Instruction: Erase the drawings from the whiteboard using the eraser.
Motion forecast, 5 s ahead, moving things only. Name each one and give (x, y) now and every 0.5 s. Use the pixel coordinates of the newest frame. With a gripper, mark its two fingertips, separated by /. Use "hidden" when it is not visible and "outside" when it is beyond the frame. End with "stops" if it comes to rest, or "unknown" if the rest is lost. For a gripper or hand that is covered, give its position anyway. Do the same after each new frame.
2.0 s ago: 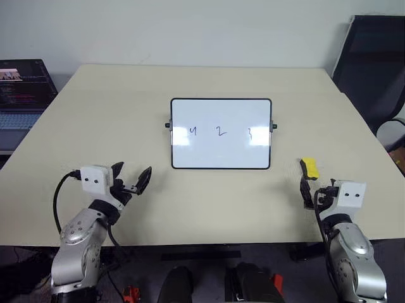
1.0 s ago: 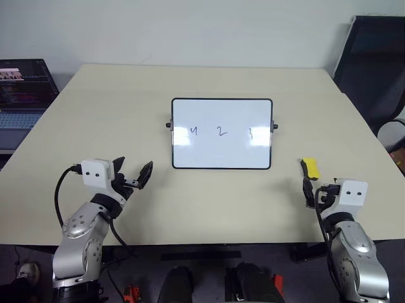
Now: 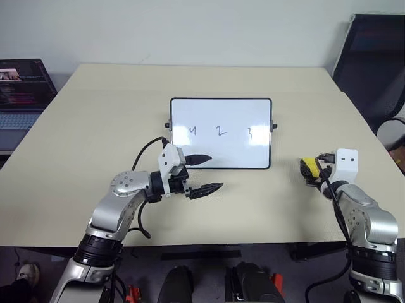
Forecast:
yellow and black eraser: (309, 169) (309, 169) (312, 168) (307, 150) (276, 125) (247, 121) (259, 149) (256, 154) (255, 150) (253, 145) (236, 133)
left gripper: (212, 158)/(223, 184) (211, 160)/(221, 187) (211, 162)/(221, 189) (204, 153)/(217, 177) (192, 139)/(211, 158) (197, 134)/(216, 154) (197, 133)/(217, 153) (194, 138)/(215, 157) (182, 140)/(205, 157) (171, 143)/(195, 157) (170, 141)/(194, 154)
right gripper: (301, 161)/(326, 160) (301, 164)/(325, 162) (303, 163)/(319, 161) (298, 145)/(313, 144) (267, 122)/(284, 124) (240, 122)/(254, 119) (253, 151)/(266, 146) (248, 155)/(263, 151) (246, 150)/(261, 146) (244, 146)/(258, 141) (229, 135)/(241, 129)

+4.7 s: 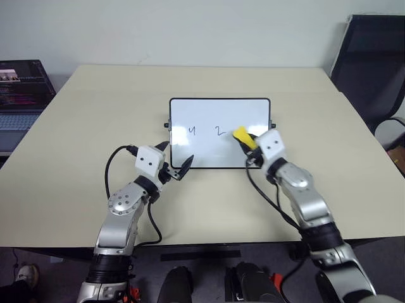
yellow and black eraser: (245, 138) (230, 130) (227, 136) (242, 151) (251, 146) (257, 145) (228, 128) (193, 122) (194, 123) (189, 149) (210, 133)
left gripper: (169, 141)/(194, 155) (170, 140)/(194, 154) (170, 140)/(194, 154) (170, 139)/(194, 154) (172, 138)/(195, 154) (172, 139)/(196, 154) (171, 135)/(195, 151) (163, 136)/(188, 150) (154, 141)/(179, 154) (156, 141)/(181, 154) (159, 139)/(184, 153)
right gripper: (237, 140)/(250, 134) (223, 132)/(236, 126) (222, 139)/(233, 133) (237, 155)/(247, 147) (245, 150)/(256, 142) (249, 148)/(261, 140) (220, 132)/(233, 124) (188, 126)/(198, 118) (190, 128)/(199, 119) (185, 155)/(193, 145) (205, 137)/(215, 129)

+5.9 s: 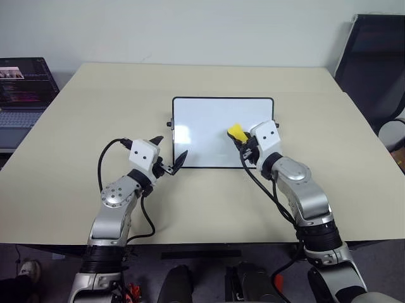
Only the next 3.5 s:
yellow and black eraser: (239, 134) (259, 143) (283, 155) (307, 168) stops
left gripper: (163, 136)/(187, 150) (182, 143)/(202, 161) (204, 152)/(218, 175) (227, 161)/(235, 189) (229, 159)/(238, 187) (225, 152)/(236, 178) (186, 133)/(206, 151) (109, 141)/(140, 143)
right gripper: (230, 136)/(245, 131) (251, 143)/(265, 139) (275, 154)/(290, 151) (299, 165)/(315, 163) (296, 165)/(318, 163) (295, 161)/(324, 159) (307, 145)/(337, 145) (330, 156)/(359, 160)

